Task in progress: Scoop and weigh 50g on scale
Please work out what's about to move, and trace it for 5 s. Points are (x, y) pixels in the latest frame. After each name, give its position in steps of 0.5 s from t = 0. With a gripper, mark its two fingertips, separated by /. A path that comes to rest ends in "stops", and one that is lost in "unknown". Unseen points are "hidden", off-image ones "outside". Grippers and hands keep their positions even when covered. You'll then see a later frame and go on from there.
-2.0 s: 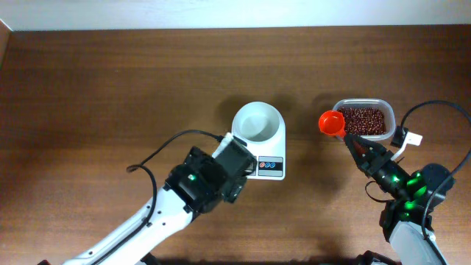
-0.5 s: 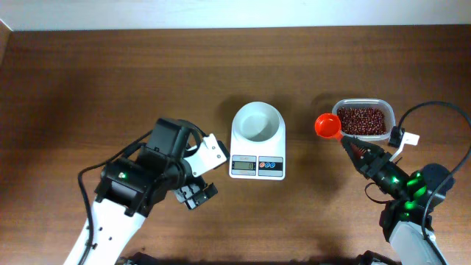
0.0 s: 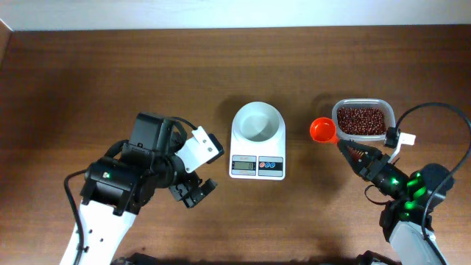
red measuring scoop: (326, 132) (323, 137) (320, 138) (329, 118) (339, 76) (355, 70) (371, 86) (378, 111) (375, 124) (368, 127) (367, 124)
robot's right gripper: (340, 142)/(340, 143) (337, 147)/(337, 147) (336, 148)/(336, 148) (344, 130)/(344, 130) (355, 85)/(355, 85) (352, 82)/(352, 82) (376, 100)/(377, 99) (377, 111)/(377, 111) (376, 119)/(376, 119) (362, 121)/(363, 121) (376, 124)/(376, 124)

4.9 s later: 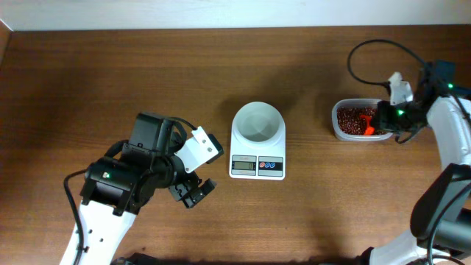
red measuring scoop: (366, 124) (374, 124) (380, 121) (376, 117) (372, 114) (332, 111) (287, 111) (275, 111) (270, 112) (268, 111) (266, 113)
robot's right gripper: (372, 124)/(373, 124) (381, 124)/(381, 124) (393, 121)/(393, 121) (389, 119)/(389, 119) (386, 116)/(386, 116) (349, 110)/(349, 110) (300, 110)/(301, 110) (284, 110)/(284, 110) (282, 111)/(282, 111) (279, 111)/(279, 111) (277, 111)/(277, 111)

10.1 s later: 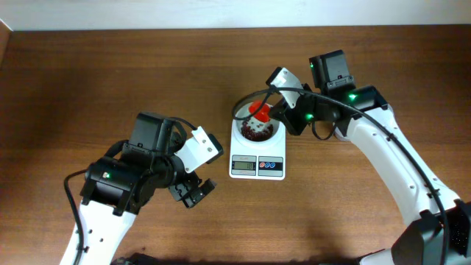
red measuring scoop: (261, 111) (309, 85) (344, 102) hidden (381, 124) (375, 127) (370, 126) (365, 125) (359, 124) (371, 125) (383, 122)
robot's right gripper: (270, 114)/(270, 113) (321, 89)/(321, 89) (366, 111)/(366, 111) (373, 115)/(374, 115) (380, 115)/(381, 115) (376, 119)/(376, 119) (356, 123)/(357, 123) (372, 123)/(372, 123) (362, 125)/(363, 125) (378, 128)/(378, 128) (394, 124)/(394, 125)

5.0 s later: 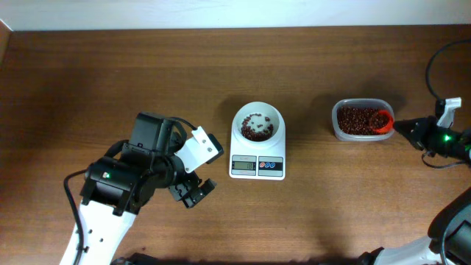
red measuring scoop: (383, 122) (380, 116) (378, 110) (360, 104) (321, 105) (282, 107) (266, 107) (264, 106) (265, 105) (266, 107) (267, 110)
robot's right gripper: (394, 124)/(394, 125) (392, 119)/(392, 119) (391, 115)/(391, 115) (375, 109)/(375, 109) (334, 109)/(334, 109) (296, 109)/(296, 109) (276, 108)/(276, 108) (278, 107)/(278, 107) (278, 107)/(278, 107) (278, 108)/(278, 108) (281, 111)/(281, 111)

